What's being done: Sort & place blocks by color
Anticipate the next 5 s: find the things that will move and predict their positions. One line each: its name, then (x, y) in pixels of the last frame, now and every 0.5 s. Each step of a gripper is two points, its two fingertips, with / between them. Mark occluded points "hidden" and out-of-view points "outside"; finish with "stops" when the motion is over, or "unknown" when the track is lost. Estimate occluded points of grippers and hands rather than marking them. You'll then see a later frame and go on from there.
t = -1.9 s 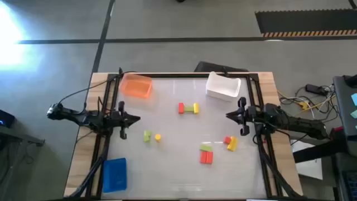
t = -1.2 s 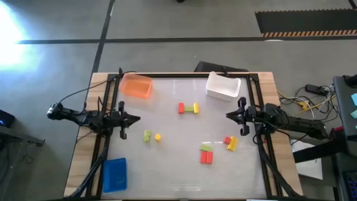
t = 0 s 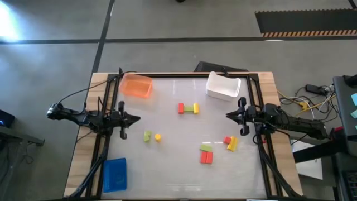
robot's left gripper: (141, 119)/(141, 119) (141, 119)/(141, 119) (141, 119)/(141, 119) (130, 108)/(130, 108) (128, 106)/(128, 106) (119, 95)/(119, 95) (121, 96)/(121, 96) stops
robot's right gripper: (224, 118)/(224, 117) (224, 118)/(224, 117) (224, 118)/(224, 117) (224, 115)/(224, 114) (228, 107)/(228, 106) (224, 102)/(225, 100) (216, 95)/(216, 94) (202, 93)/(202, 92) (194, 93)/(194, 92) (189, 103)/(190, 99) (188, 111)/(188, 103)

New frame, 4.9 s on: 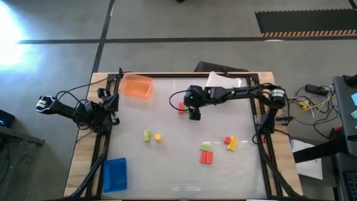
green rectangular block: hidden hidden hidden hidden hidden hidden (151, 78) (145, 77) (142, 79) (143, 85) (143, 88)
robot's right gripper: (188, 110)/(188, 102) (187, 113)/(188, 106) (188, 111)/(188, 107) (187, 111)/(188, 107) (188, 104)/(188, 100) (174, 90)/(175, 86) (156, 82)/(157, 78) (145, 77)/(146, 74) (142, 81)/(144, 78) (142, 83)/(144, 79) (144, 88)/(145, 82)

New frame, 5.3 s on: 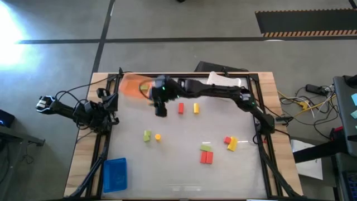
robot's left gripper: (122, 96)/(122, 96) (126, 98)/(126, 98) (139, 103)/(139, 103) (163, 114)/(163, 114) (162, 138)/(162, 138) (157, 136)/(158, 138) (158, 133)/(160, 142) (158, 133)/(160, 141) (159, 135)/(159, 139) (152, 138)/(153, 142) (128, 166)/(131, 170)
robot's right gripper: (152, 105)/(152, 99) (172, 122)/(172, 115) (195, 119)/(195, 114) (207, 114)/(207, 110) stops

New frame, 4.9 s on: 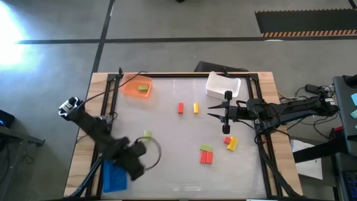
robot's left gripper: (134, 160)/(136, 164) (116, 173)/(119, 177) (115, 167)/(118, 171) (115, 165)/(118, 169) (118, 168)/(121, 173) (148, 133)/(150, 139) (167, 112)/(168, 118) (154, 105)/(156, 111) (148, 102)/(150, 109) (144, 100)/(147, 106) (145, 100)/(147, 106)
robot's right gripper: (208, 113)/(208, 109) (208, 114)/(208, 109) (208, 114)/(208, 109) (208, 114)/(208, 109) (208, 114)/(208, 109) (206, 112)/(207, 107) (195, 106)/(197, 103) (194, 104)/(197, 103) (182, 106)/(188, 103) (178, 106)/(186, 103) (177, 109)/(185, 105)

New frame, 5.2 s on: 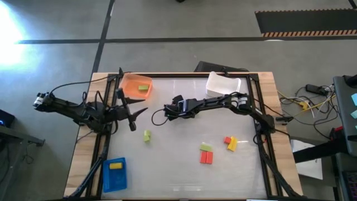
red rectangular block: hidden hidden hidden (212, 78) (219, 82) (214, 84) (213, 86) hidden hidden hidden hidden
robot's left gripper: (145, 100)/(147, 107) (146, 101)/(148, 107) (143, 95)/(146, 101) (133, 81)/(138, 87) (132, 80)/(137, 85) (134, 81)/(139, 87) (139, 84)/(143, 89) (145, 85)/(150, 90) (149, 87)/(154, 92) (149, 86)/(154, 91) (144, 81)/(149, 85)
robot's right gripper: (177, 109)/(184, 106) (179, 108)/(182, 106) (192, 84)/(194, 80) (214, 80)/(215, 76) (219, 85)/(220, 82) (214, 86)/(215, 83) (213, 85)/(215, 80) (212, 80)/(215, 76) (201, 96)/(204, 92) (198, 104)/(202, 100) (198, 106)/(203, 104)

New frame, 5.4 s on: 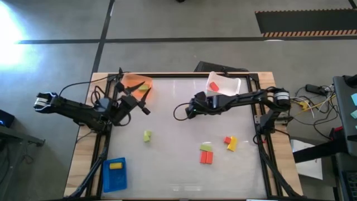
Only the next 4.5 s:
yellow cylinder block: hidden hidden hidden hidden (192, 110) (187, 114) (185, 115) stops
robot's left gripper: (145, 82)/(150, 87) (143, 82)/(148, 86) (143, 81)/(148, 86) (144, 82)/(149, 86) (156, 95)/(159, 100) (171, 119)/(172, 125) (176, 111)/(179, 121) (181, 110)/(184, 121) (185, 112)/(186, 118) (185, 112)/(186, 116)
robot's right gripper: (194, 108)/(199, 106) (193, 109)/(199, 107) (193, 111)/(200, 108) (195, 112)/(199, 110) (196, 113)/(198, 110) (188, 118)/(188, 113) (185, 118)/(185, 113) stops

